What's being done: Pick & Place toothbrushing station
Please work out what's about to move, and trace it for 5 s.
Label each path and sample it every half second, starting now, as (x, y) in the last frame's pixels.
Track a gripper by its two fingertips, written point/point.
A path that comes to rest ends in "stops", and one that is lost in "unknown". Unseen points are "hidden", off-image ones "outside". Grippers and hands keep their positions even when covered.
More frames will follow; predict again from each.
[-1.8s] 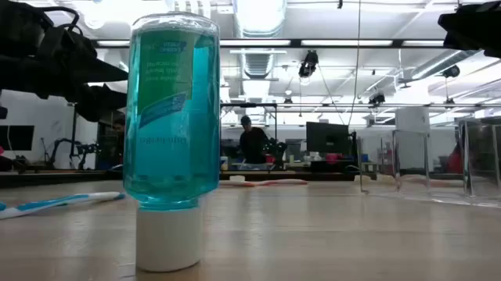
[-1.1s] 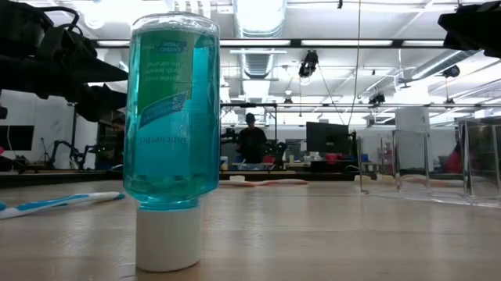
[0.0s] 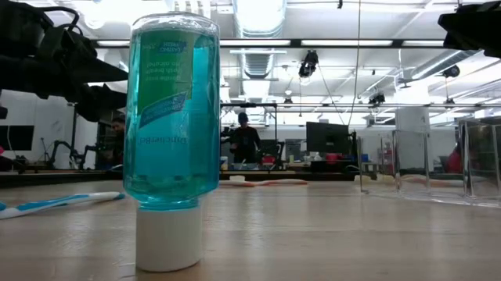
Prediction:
robot's right gripper: (440, 20)/(440, 20) (440, 20)/(440, 20) (440, 20)/(440, 20) (441, 20)/(440, 19) (439, 32)/(439, 32) (438, 35)/(438, 35) (432, 29)/(432, 30) outside outside outside outside

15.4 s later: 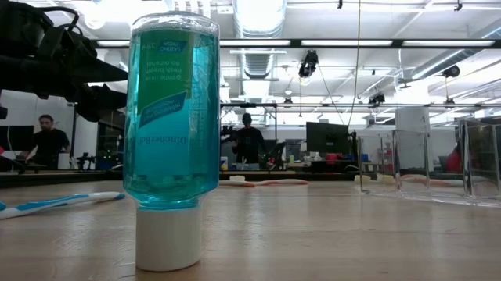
blue mouthwash bottle with white cap: hidden hidden hidden hidden hidden hidden (464, 3) (456, 16) (445, 34) (433, 61) (437, 74)
robot's right gripper: outside outside outside outside outside outside outside outside (427, 7)/(426, 14) (424, 32)/(423, 38) (422, 32)/(419, 39)

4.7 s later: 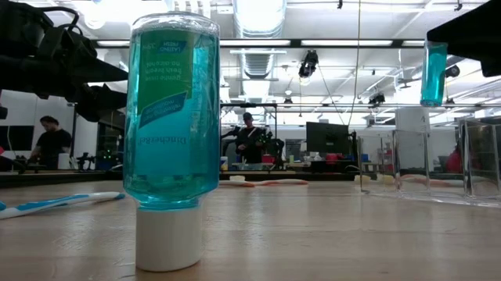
blue mouthwash bottle with white cap: (434, 65) (439, 81) (436, 92) (432, 106) (433, 130) (434, 142) (438, 147) (441, 148) (441, 148) (441, 150) (441, 152)
robot's right gripper: (425, 39)/(423, 46) (421, 45)/(418, 51) (421, 56)/(418, 62) (417, 79)/(415, 84) (416, 103)/(416, 107) (417, 114)/(417, 118) (421, 121)/(421, 125) (424, 125)/(423, 129) stops

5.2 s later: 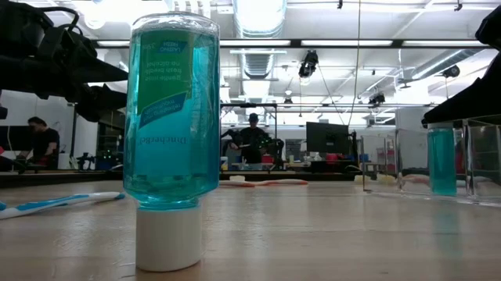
robot's right gripper: (426, 123)/(423, 128) (419, 112)/(418, 117) (414, 91)/(414, 97) (406, 8)/(406, 18) outside outside outside outside outside outside outside

